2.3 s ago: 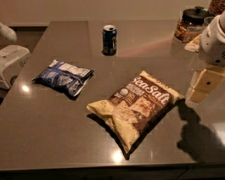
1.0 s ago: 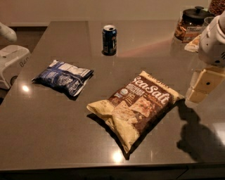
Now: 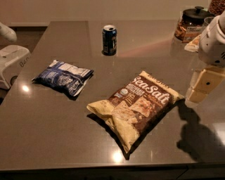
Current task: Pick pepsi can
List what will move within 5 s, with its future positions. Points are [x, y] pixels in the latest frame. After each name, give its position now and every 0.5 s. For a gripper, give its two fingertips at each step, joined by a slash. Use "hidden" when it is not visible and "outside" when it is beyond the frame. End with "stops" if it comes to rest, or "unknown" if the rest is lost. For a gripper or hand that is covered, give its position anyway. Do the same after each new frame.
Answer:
robot gripper: [185, 49]/[190, 105] [185, 49]/[190, 105] [185, 49]/[190, 105] [185, 49]/[190, 105] [185, 49]/[189, 105] [185, 49]/[189, 106] [185, 49]/[189, 106] [185, 49]/[189, 106] [184, 53]/[187, 101] [181, 69]/[183, 86] [181, 70]/[183, 86]

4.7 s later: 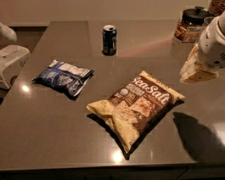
robot gripper: [181, 74]/[181, 81] [181, 67]/[183, 88] [182, 61]/[185, 96] [184, 54]/[188, 101] [186, 47]/[190, 107] stops

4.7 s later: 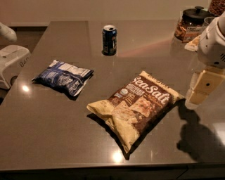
robot gripper: [186, 48]/[190, 107] [186, 48]/[190, 107] [183, 56]/[187, 100] [182, 61]/[185, 95] [184, 52]/[188, 103] [184, 51]/[189, 105] [185, 49]/[189, 106] stops

